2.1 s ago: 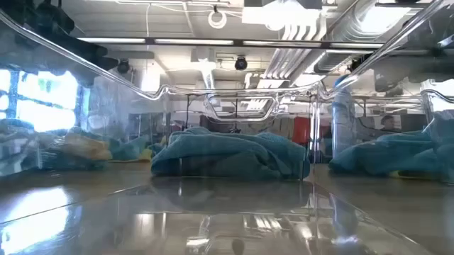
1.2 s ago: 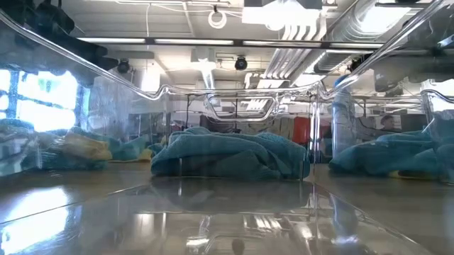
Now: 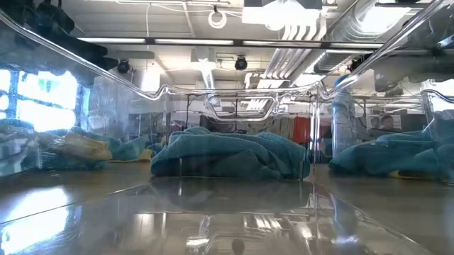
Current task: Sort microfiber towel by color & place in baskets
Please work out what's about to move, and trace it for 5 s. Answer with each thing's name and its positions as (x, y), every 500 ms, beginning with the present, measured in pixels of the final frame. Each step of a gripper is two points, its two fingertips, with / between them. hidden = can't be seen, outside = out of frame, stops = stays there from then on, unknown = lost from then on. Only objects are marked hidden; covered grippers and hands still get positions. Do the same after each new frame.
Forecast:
teal microfiber towel with loop: (243, 150) (243, 150) (243, 150) (243, 150) (243, 150) (243, 150) (243, 150) (243, 150) (243, 150) (245, 144) (243, 107)
right gripper: (349, 68)/(363, 61) (349, 68)/(363, 61) (349, 68)/(363, 61) (349, 68)/(361, 58) (340, 61)/(345, 46) (299, 45)/(299, 41) (240, 69)/(236, 65) (232, 119)/(228, 116) (238, 145)/(234, 147) (242, 142)/(239, 144) (244, 88)/(240, 89)

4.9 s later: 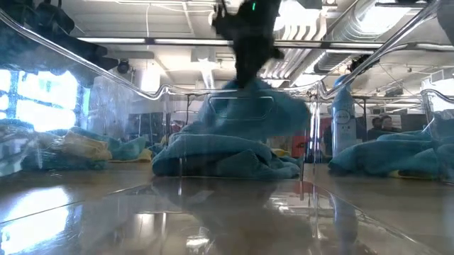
teal microfiber towel with loop: (248, 118) (223, 64) (203, 31) (202, 82) (213, 111) (231, 124) (211, 137) (198, 145) stops
left gripper: (118, 63)/(107, 51) (118, 63)/(107, 51) (118, 63)/(107, 51) (118, 63)/(107, 51) (118, 63)/(107, 51) (118, 63)/(107, 51) (118, 63)/(107, 51) (118, 63)/(107, 51) (118, 63)/(107, 51) (118, 57)/(107, 44) (118, 44)/(108, 27)
right gripper: (244, 88)/(240, 89) outside outside outside outside (220, 71)/(210, 72) (204, 82)/(183, 87) (206, 76)/(182, 80) (232, 44)/(219, 41) (248, 25)/(242, 17) outside

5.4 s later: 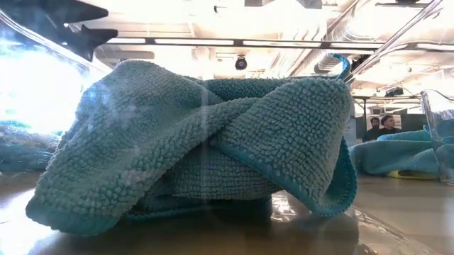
fluffy teal microfiber towel: hidden hidden hidden hidden hidden hidden hidden hidden hidden (197, 35) (216, 1)
left gripper: (118, 33)/(109, 13) (138, 39)/(138, 22) (140, 50)/(149, 38) (126, 71)/(139, 64) (127, 97)/(137, 93) (127, 123)/(136, 121) (132, 121)/(139, 121) (144, 78)/(149, 77) (155, 34)/(160, 33) outside outside
right gripper: outside outside (345, 35)/(349, 30) (345, 45)/(348, 38) (340, 48)/(342, 42) (334, 52)/(337, 46) (332, 57)/(335, 52) (336, 64)/(339, 59) (340, 70)/(343, 66) (344, 79)/(348, 75) (351, 78)/(355, 74)

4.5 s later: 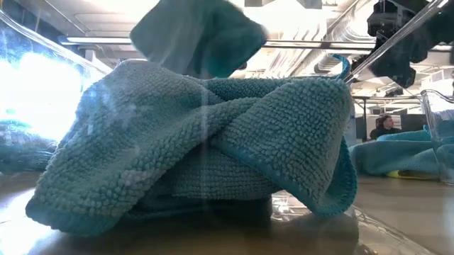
teal microfiber towel with loop: (195, 145) (195, 145) (195, 151) (195, 157) (195, 164) (195, 175) (194, 174) stops
fluffy teal microfiber towel: (197, 35) (216, 1) (202, 32) (213, 58) (195, 81) (195, 96) (192, 92) (188, 90) stops
left gripper: outside outside outside outside (216, 25)/(231, 21) (231, 67)/(245, 64) (206, 50)/(259, 46) outside outside outside outside
right gripper: (344, 79)/(348, 75) (351, 78)/(355, 74) (351, 78)/(355, 74) (351, 78)/(355, 74) (351, 78)/(355, 74) (351, 78)/(355, 74) (351, 78)/(355, 74) (351, 77)/(355, 73) (351, 75)/(355, 71) (352, 70)/(357, 64) (349, 62)/(354, 55)

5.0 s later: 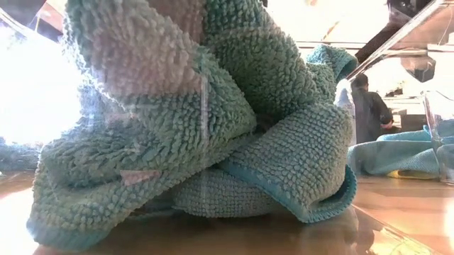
blue-teal microfiber towel: (394, 154) (394, 154) (394, 154) (394, 154) (394, 155) (392, 154) (362, 101) (331, 47) (306, 4) hidden (188, 18)
right gripper: (349, 62)/(354, 55) (335, 51)/(340, 42) (374, 72)/(377, 65) (375, 118)/(399, 102) (376, 145)/(411, 145) (384, 145)/(394, 145) outside outside outside outside outside

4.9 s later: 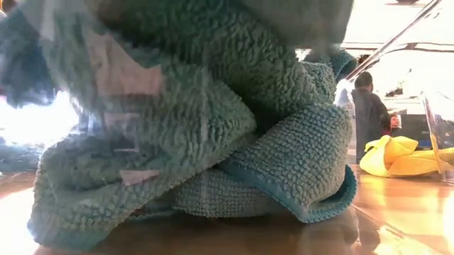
blue-teal microfiber towel: (188, 18) (188, 22) (188, 25) (185, 26) (181, 33) (181, 38) (181, 33) stops

